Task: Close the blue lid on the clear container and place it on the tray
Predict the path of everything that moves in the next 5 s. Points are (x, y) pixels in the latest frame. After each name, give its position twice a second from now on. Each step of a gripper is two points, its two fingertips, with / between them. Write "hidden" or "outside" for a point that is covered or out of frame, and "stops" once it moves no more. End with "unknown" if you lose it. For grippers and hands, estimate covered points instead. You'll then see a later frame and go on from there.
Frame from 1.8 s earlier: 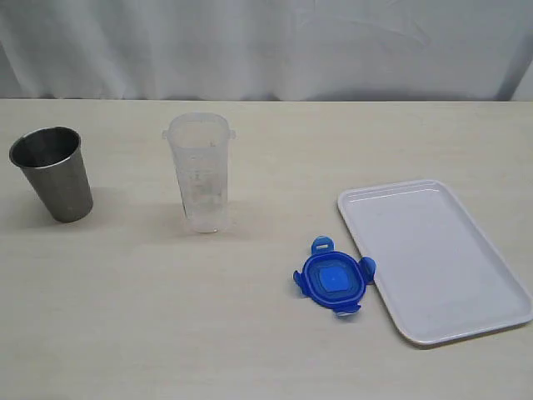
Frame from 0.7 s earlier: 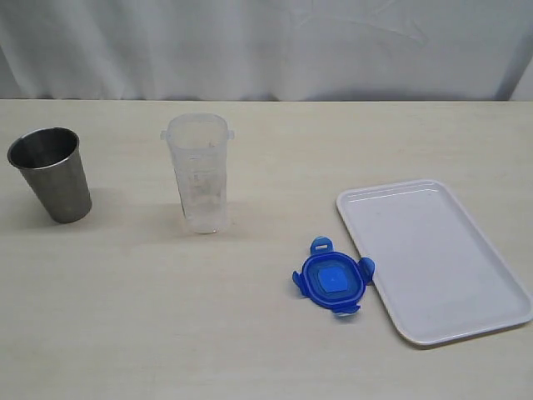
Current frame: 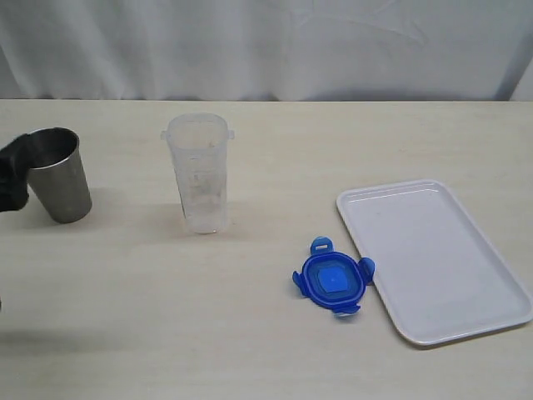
steel cup: (53, 173) (53, 173) (53, 173) (53, 173) (52, 173) (51, 173) (56, 170) (73, 129) (110, 108) (129, 98) (140, 96)
robot's left gripper: outside/(25, 135) outside/(77, 189) (16, 188)/(89, 193) (22, 169)/(93, 173) (23, 175)/(93, 178) (22, 172)/(92, 175) (29, 174)/(85, 174) (52, 129)/(107, 139) (97, 89)/(144, 119) (113, 81)/(155, 123) (132, 77)/(170, 122)

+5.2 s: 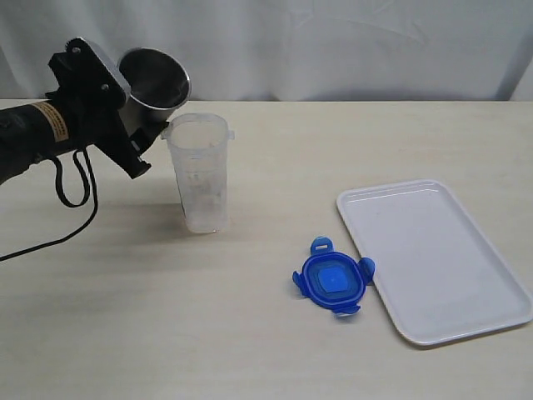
steel cup: (147, 97) (152, 97) (154, 97) (153, 97) (152, 97) (152, 97) (139, 97) (110, 96) (123, 115) (124, 122) (124, 122)
robot's left gripper: (133, 76)/(168, 124) (135, 76)/(164, 129) (136, 74)/(161, 130) (137, 71)/(160, 128) (132, 69)/(154, 126) (133, 69)/(155, 127) (119, 79)/(158, 123) (92, 82)/(134, 95) (113, 106)/(150, 120) (113, 111)/(151, 126) (114, 112)/(156, 129)

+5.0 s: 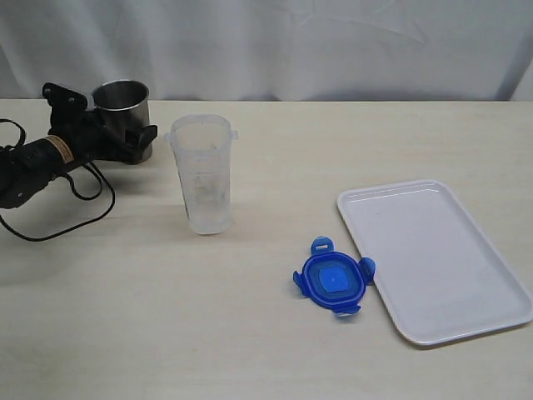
robot's left gripper: (114, 112)/(156, 129) (119, 129)/(162, 151) (91, 152)/(131, 163) (123, 181)/(145, 172) (110, 204)/(127, 197) (138, 238)/(138, 238) (284, 317)/(285, 319) (293, 298)/(330, 311) (287, 294)/(324, 300) (279, 292)/(315, 290) (280, 291)/(316, 287)

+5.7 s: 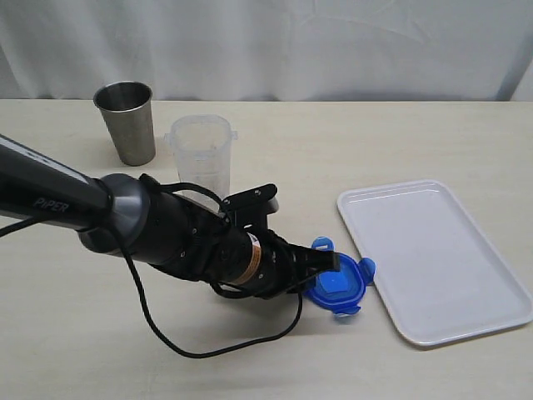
blue lid: (334, 278) (349, 296) (348, 284) (283, 150) (219, 17) (195, 58) (195, 76) (195, 77) (201, 79) (200, 80) (203, 85)
robot's left gripper: (293, 286)/(320, 282) (308, 289)/(314, 288) (336, 280)/(343, 281) (354, 177)/(361, 180) outside/(208, 1) (186, 33)/(187, 41) (196, 40)/(197, 48) (193, 50)/(195, 58) (192, 43)/(194, 51) (195, 49)/(196, 57) (197, 58)/(199, 66)

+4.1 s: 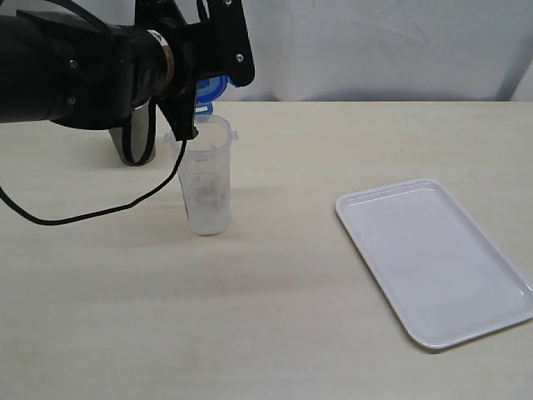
blue lid: (202, 80) (199, 80) (204, 87) (204, 87) (193, 65) (194, 66) (204, 90) (204, 96) (203, 103) (204, 116) (208, 120)
robot's left gripper: (195, 48)/(196, 56) (192, 51)/(194, 59) (198, 59)/(199, 67) (195, 57)/(196, 65) (197, 27)/(199, 35) (177, 45)/(179, 53) (206, 54)/(208, 62) (208, 61)/(210, 69) (213, 75)/(214, 83) (205, 117)/(206, 125) (217, 123)/(218, 131)

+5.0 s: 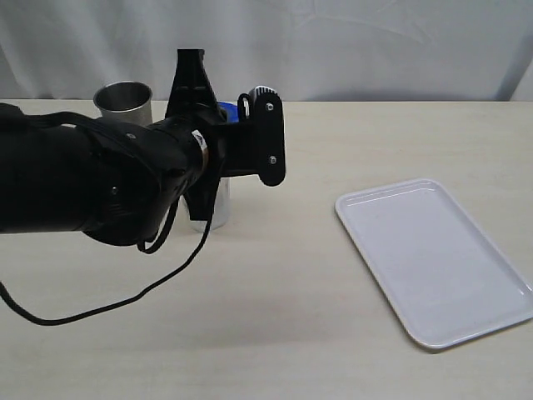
blue lid: (208, 120) (200, 121) stops
robot's left gripper: (217, 123)/(218, 131) (209, 130)/(209, 138) (207, 137)/(208, 145) (212, 136)/(213, 144) (204, 137)/(205, 145) (206, 145)/(207, 153) (212, 152)/(213, 159) (213, 152)/(214, 160) (208, 149)/(209, 156) (206, 137)/(212, 168) (195, 124)/(207, 176)

